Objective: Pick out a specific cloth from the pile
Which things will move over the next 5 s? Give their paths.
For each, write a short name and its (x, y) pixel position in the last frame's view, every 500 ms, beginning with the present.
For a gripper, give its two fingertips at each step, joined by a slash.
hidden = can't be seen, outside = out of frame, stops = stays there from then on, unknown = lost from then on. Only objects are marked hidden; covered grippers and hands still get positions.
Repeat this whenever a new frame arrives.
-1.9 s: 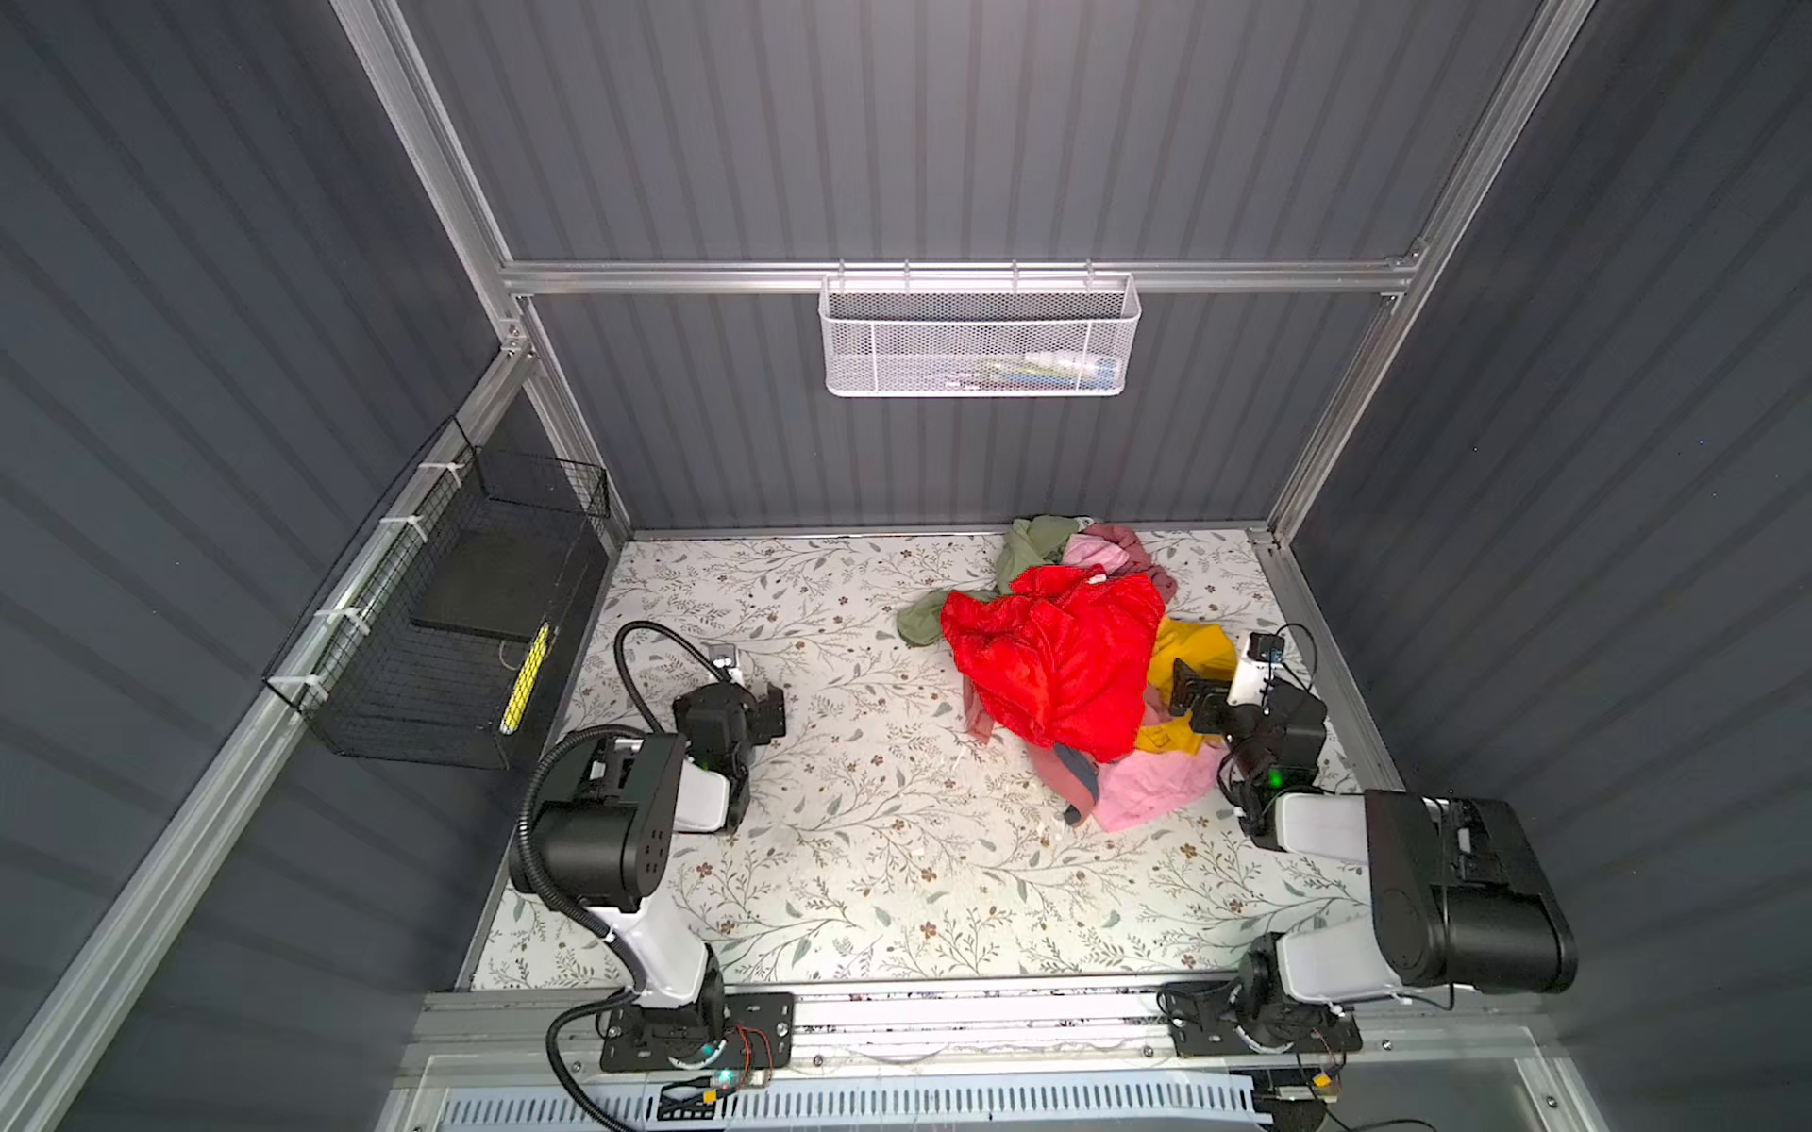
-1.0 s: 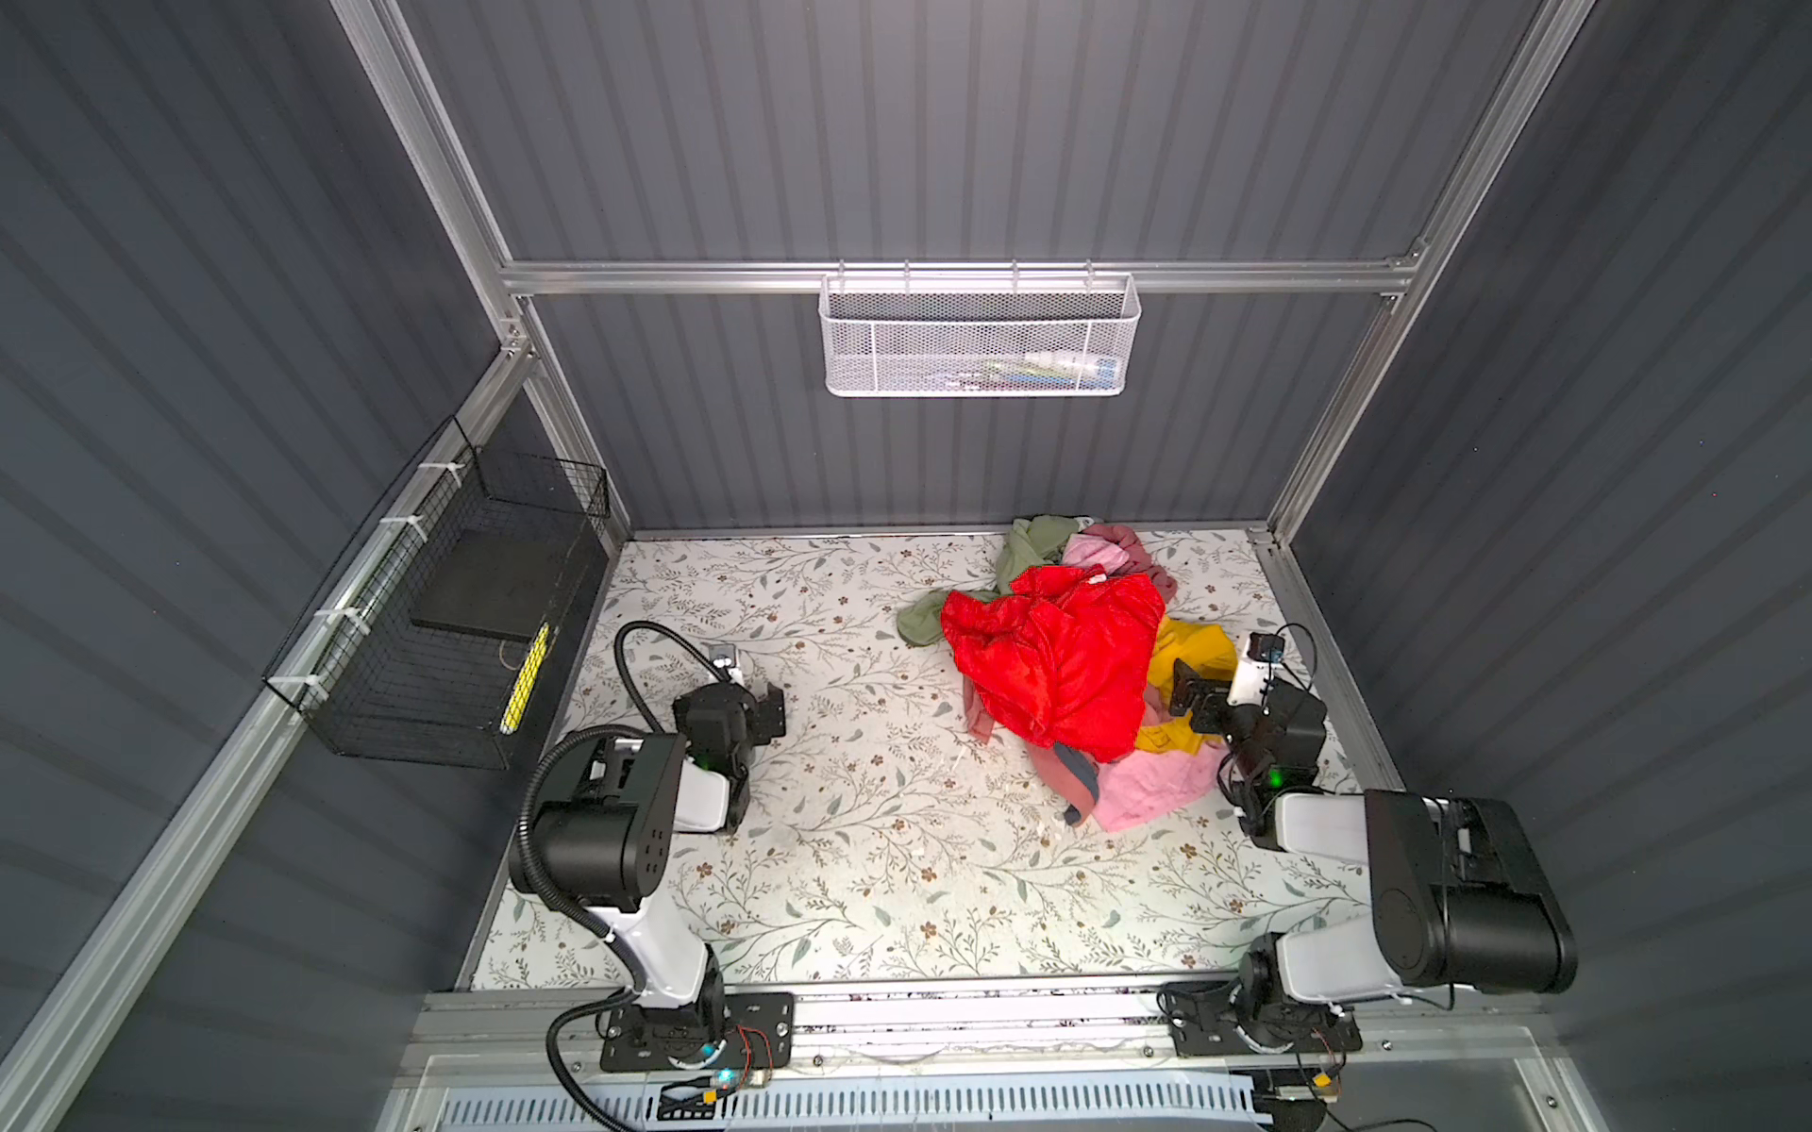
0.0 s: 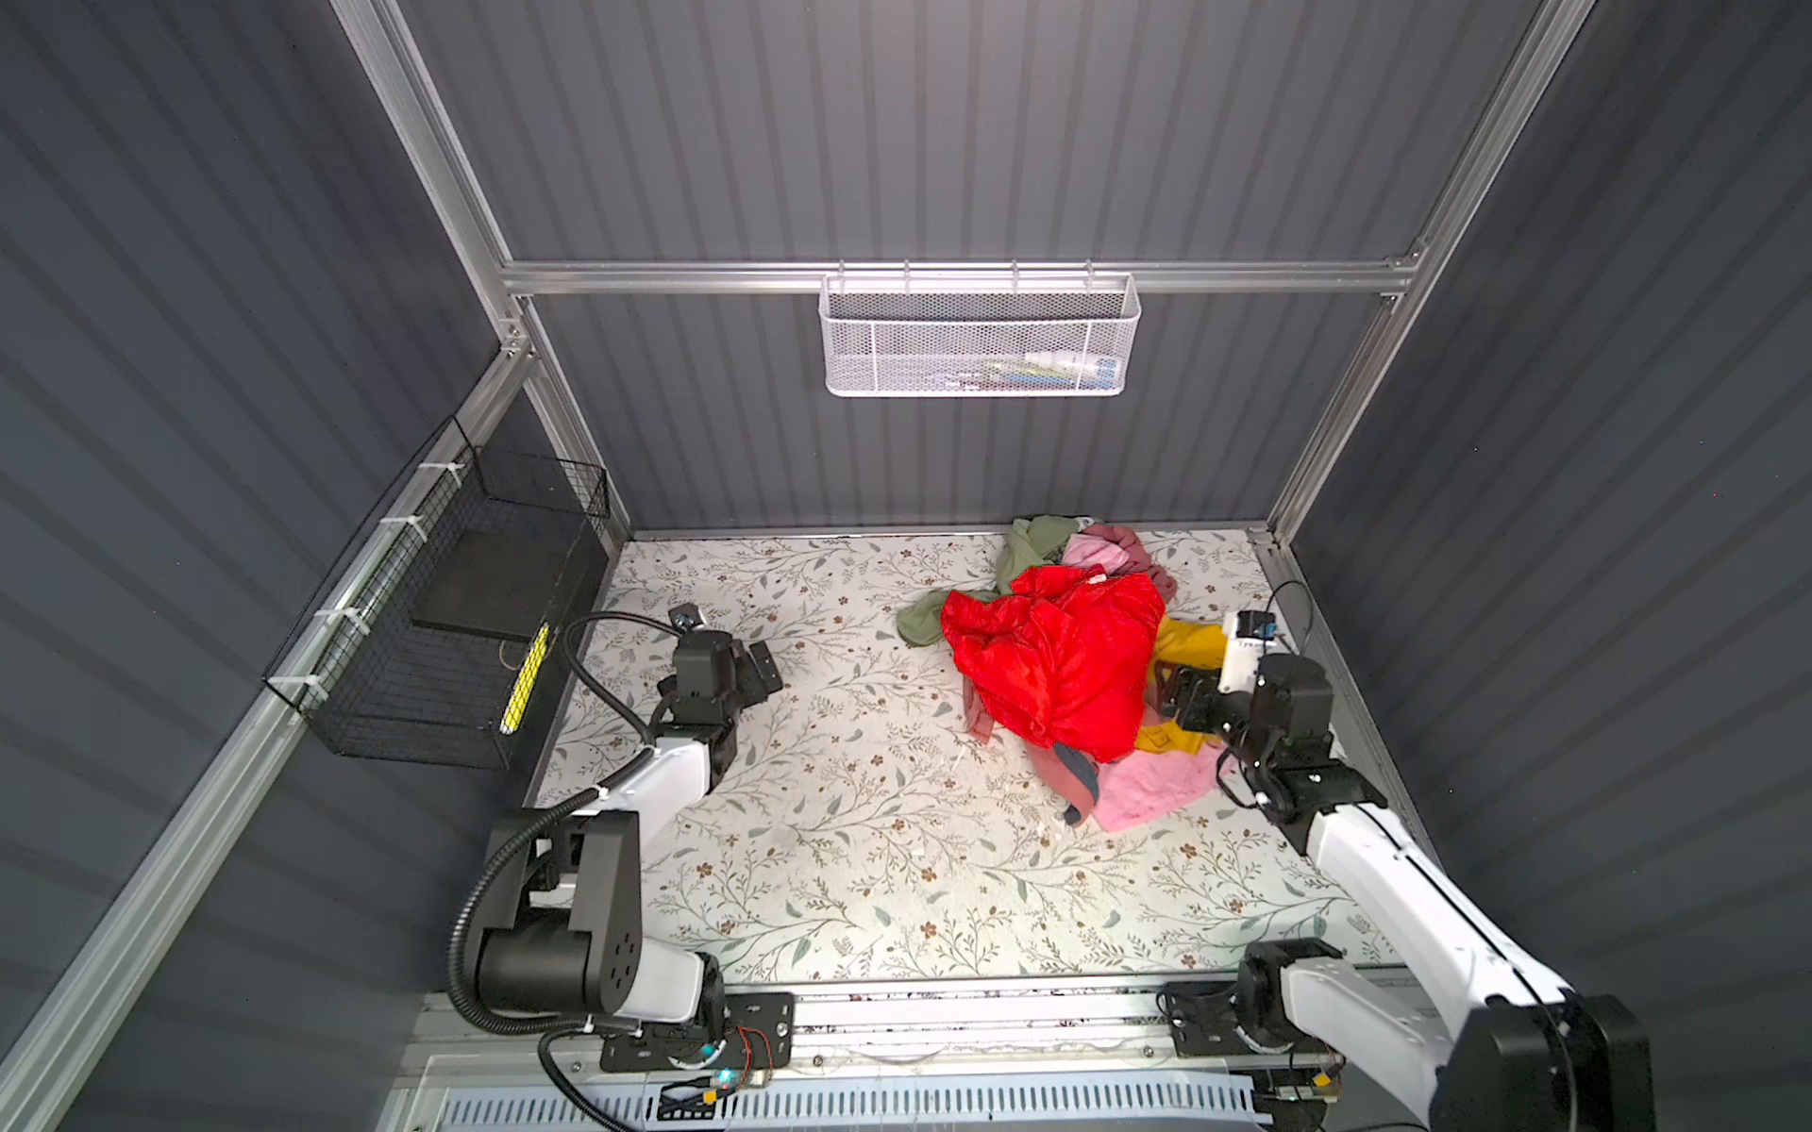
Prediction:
dusty-rose printed shirt: (1045, 724) (1045, 724) (1045, 724) (1045, 724) (1045, 724) (1045, 724) (1045, 719) (1052, 716) (1095, 718) (1110, 701) (1105, 690)
robot's right gripper: (1157, 665)/(1214, 672) (1085, 740)/(1144, 727) (1018, 770)/(1066, 734) (1046, 811)/(1081, 777) (1057, 799)/(1090, 771) (1062, 784)/(1069, 778) (1076, 743)/(1080, 741) (1130, 678)/(1135, 678) (1169, 629)/(1174, 628) (1188, 588)/(1194, 587) (1164, 541)/(1169, 540)

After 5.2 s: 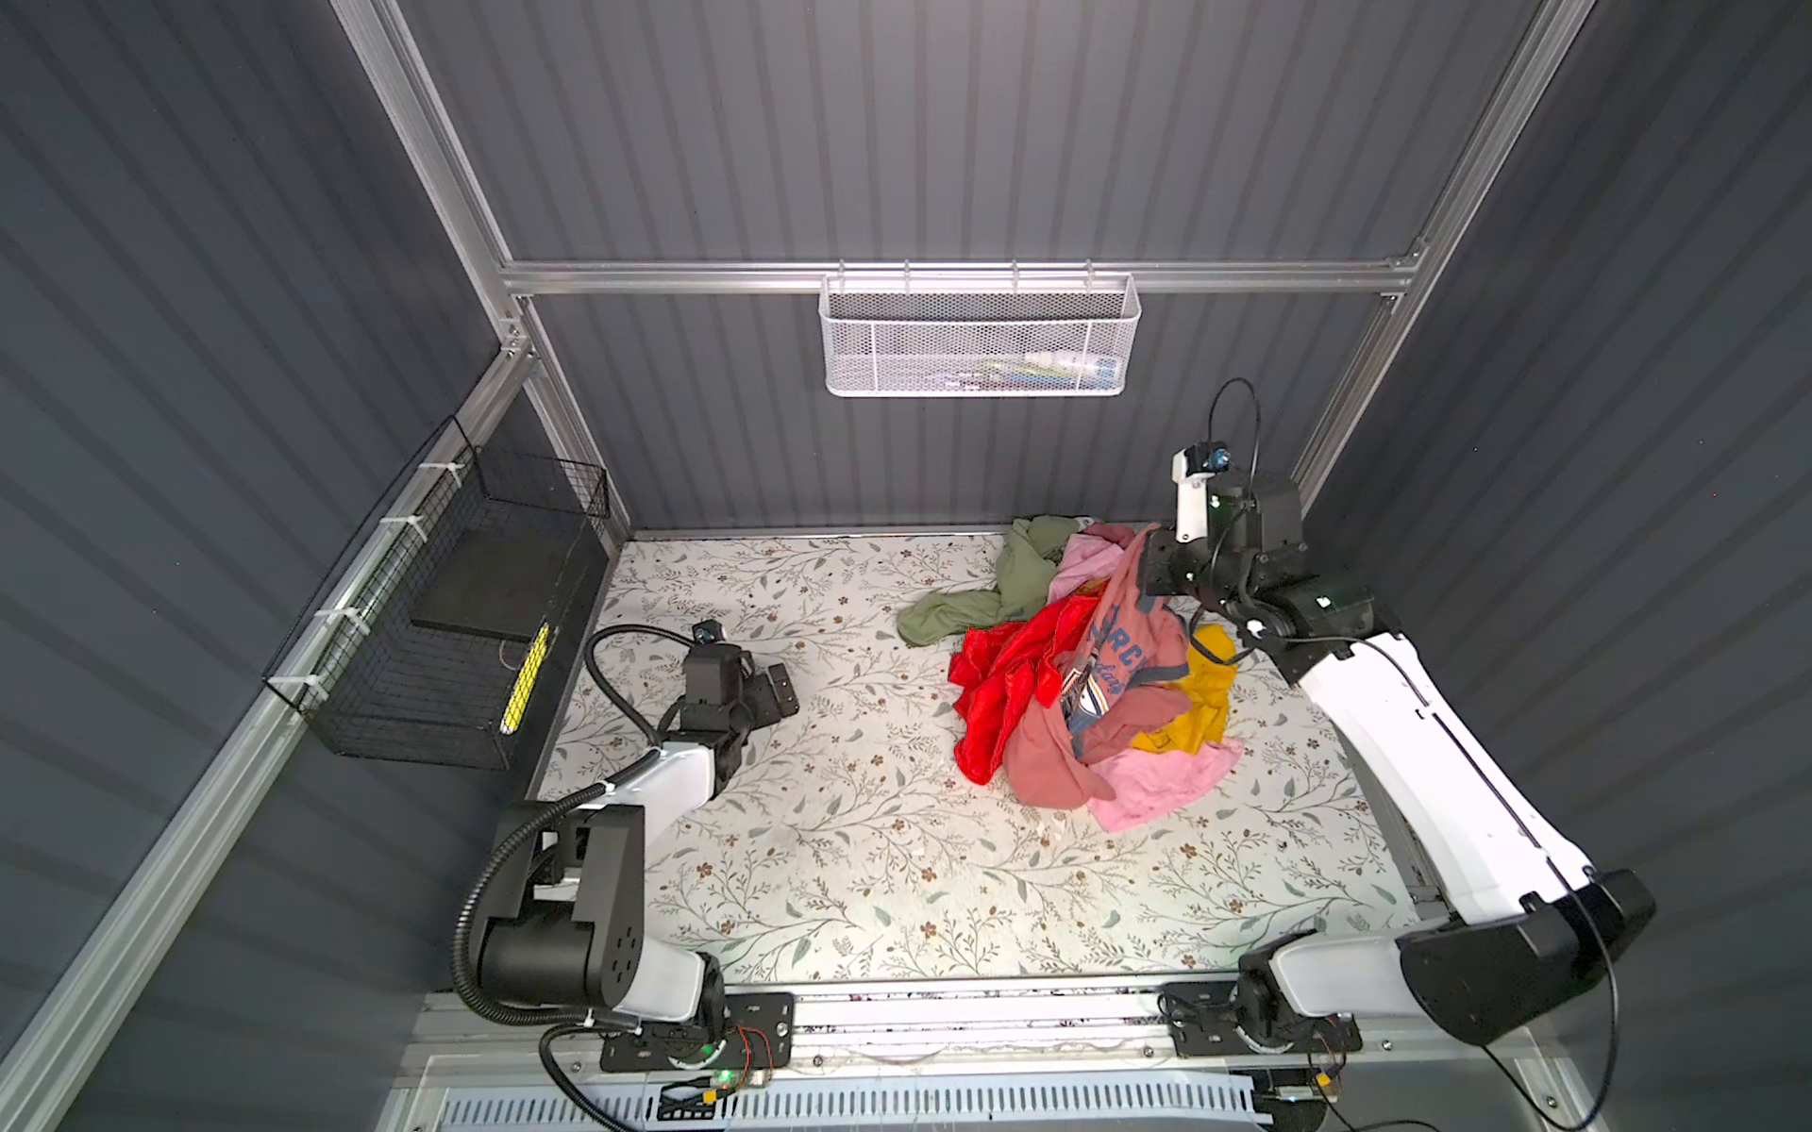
dusty-rose printed shirt: (1101, 688) (1096, 693) (1090, 741) (1090, 733) (1093, 719) (1090, 716) (1093, 710) (1096, 719) (1093, 716) (1079, 707) (1070, 691)
robot's left gripper: (722, 697)/(786, 677) (776, 681)/(843, 677) (776, 677)/(846, 678) (986, 620)/(1044, 654) (1074, 637)/(1122, 687) (1120, 613)/(1124, 616) (1130, 604)/(1134, 607) (1144, 614)/(1149, 617) (1131, 598)/(1135, 601) (1112, 575)/(1117, 578) (1085, 537)/(1090, 540)
robot's right gripper: (1147, 538)/(1152, 538) (1114, 564)/(1118, 564) (1122, 664)/(1126, 665) (1114, 638)/(1117, 638) (1123, 604)/(1127, 604) (1128, 597)/(1138, 597) (1166, 597)/(1227, 613) (1186, 606)/(1249, 631) (1180, 602)/(1236, 622) (1159, 591)/(1203, 598) (1142, 608)/(1176, 610)

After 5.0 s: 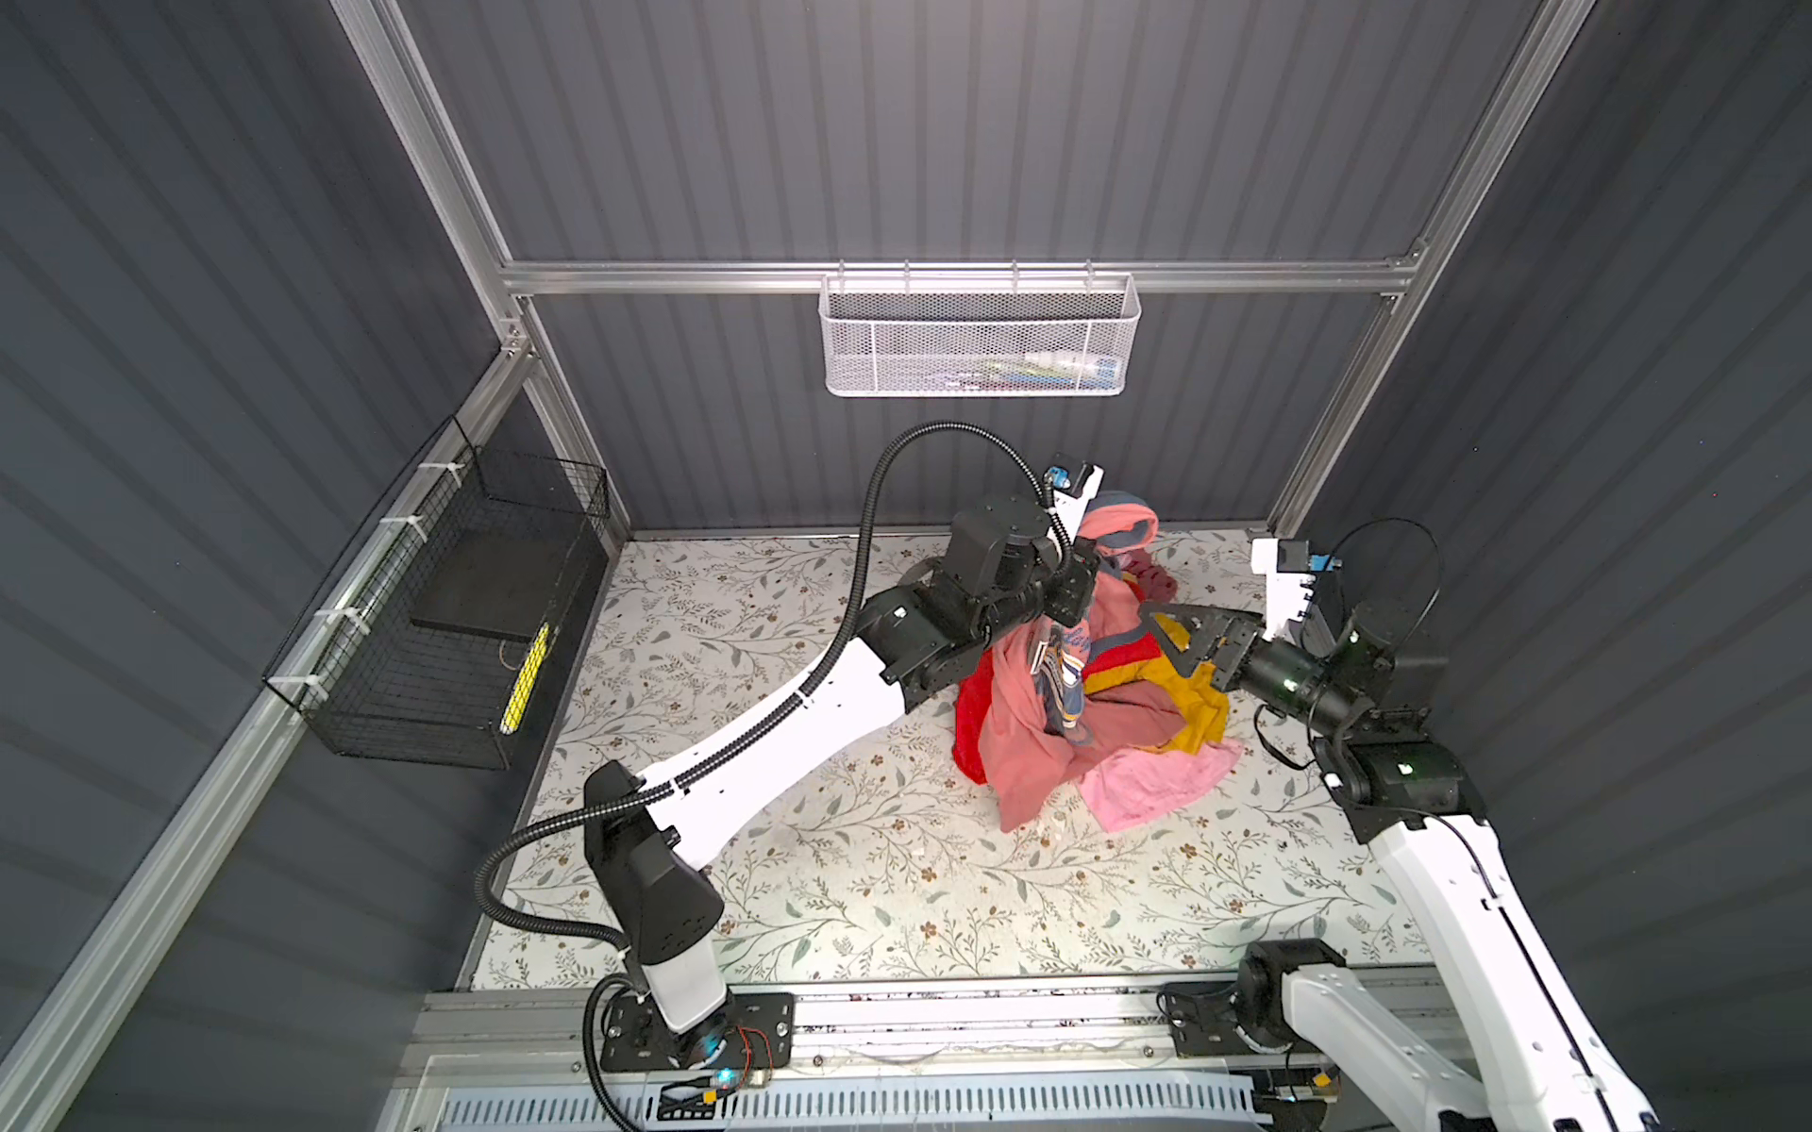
dusty-rose printed shirt: (1070, 691) (1024, 650) (943, 580) (824, 640) (767, 651) (796, 671) (799, 689) stops
robot's left gripper: (1085, 537)/(1090, 540) (1055, 482)/(1061, 484) (900, 360)/(907, 361) (727, 417)/(734, 418) (672, 441)/(678, 442) (799, 533)/(804, 535) (779, 621)/(784, 620) (757, 665)/(761, 663) (737, 702)/(746, 697) (682, 725)/(746, 688) (709, 689)/(787, 687)
robot's right gripper: (1142, 608)/(1176, 610) (1143, 621)/(1186, 623) (1127, 630)/(1174, 637) (1093, 640)/(1139, 642) (1095, 643)/(1144, 644) stops

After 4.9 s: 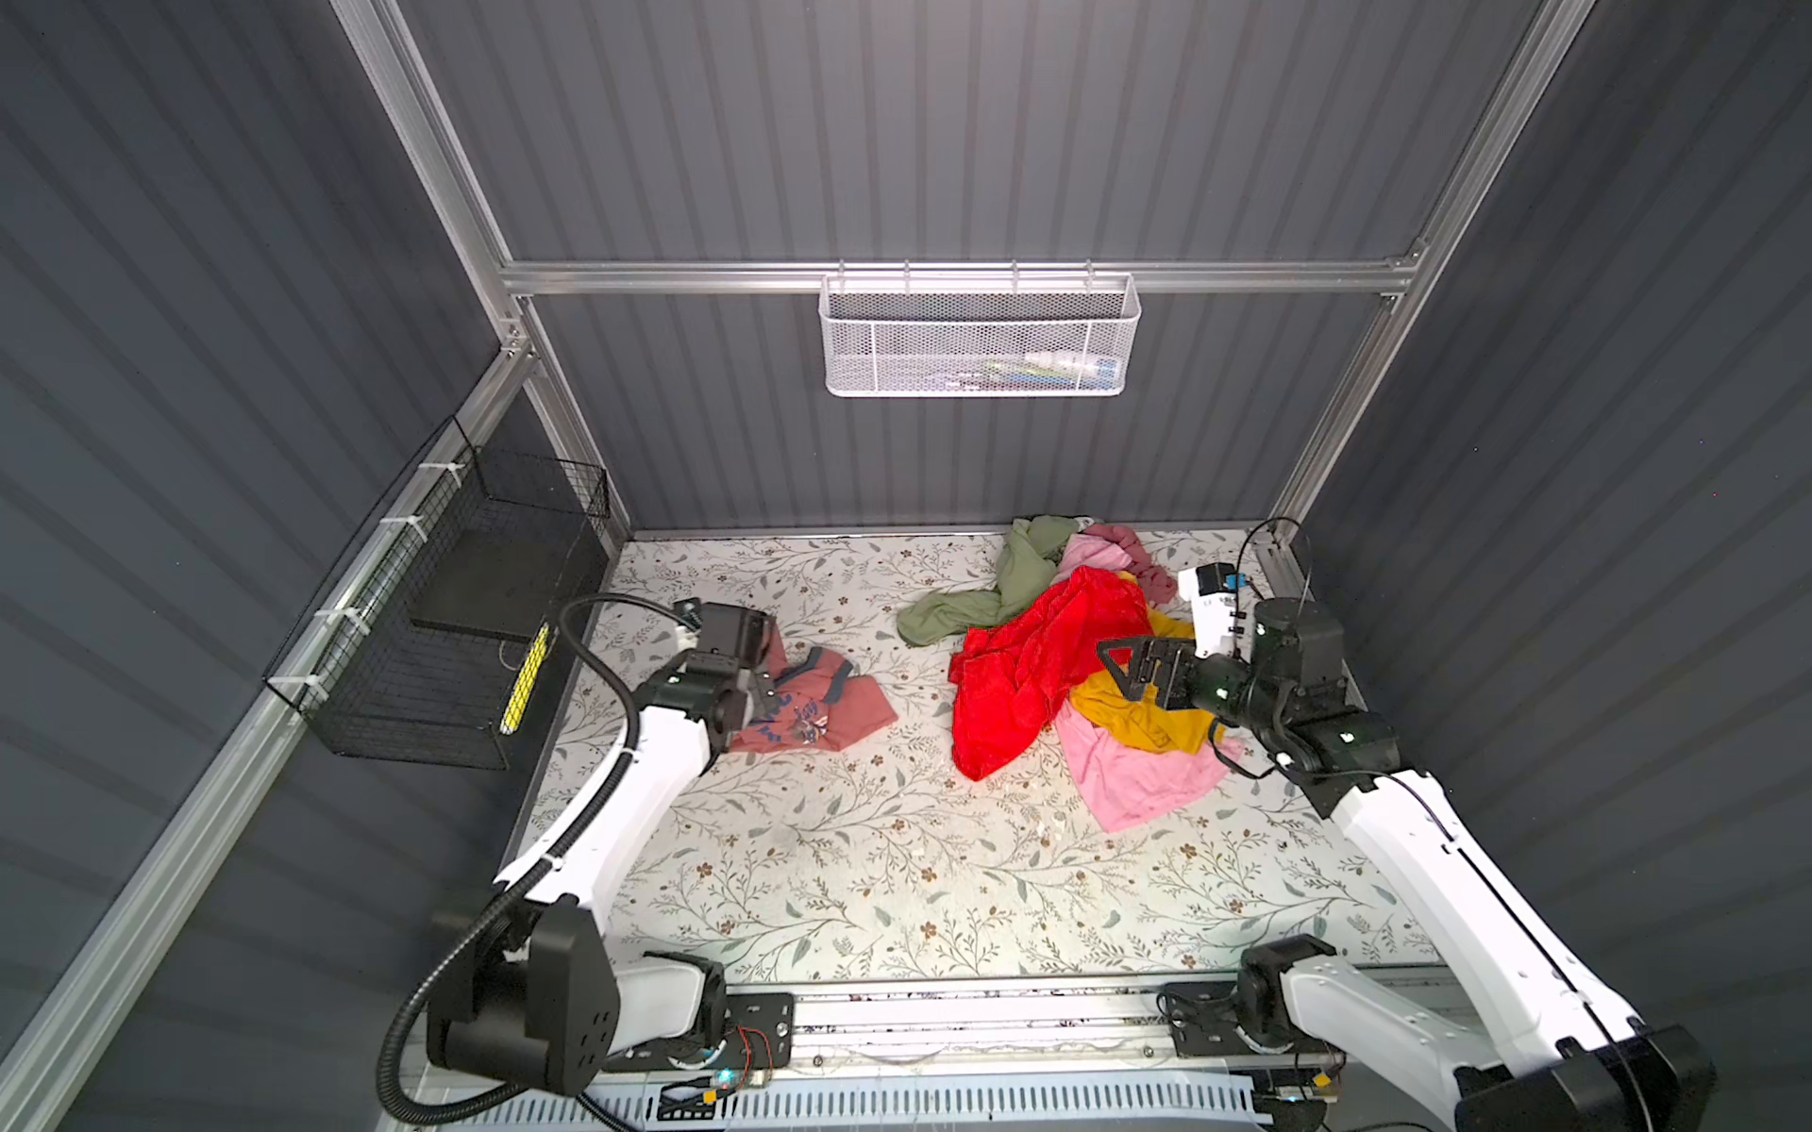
dusty-rose printed shirt: (796, 699) (786, 690) (782, 685) (782, 674) (763, 657) (761, 620) stops
robot's left gripper: (670, 707)/(746, 685) (769, 695)/(831, 733) (796, 707)/(836, 762) (806, 701)/(827, 729) (800, 687)/(803, 691) (793, 631)/(796, 634) (784, 631)/(787, 634) (762, 596)/(800, 626) (722, 593)/(791, 612) (689, 686)/(762, 681) (694, 693)/(763, 686)
robot's right gripper: (1098, 648)/(1153, 648) (1096, 638)/(1154, 634) (1095, 642)/(1152, 638) (1102, 643)/(1161, 639) (1104, 643)/(1165, 638) (1104, 643)/(1165, 638) (1106, 646)/(1168, 642) (1110, 645)/(1173, 640) (1159, 650)/(1234, 646) (1186, 703)/(1261, 713) (1183, 668)/(1255, 678)

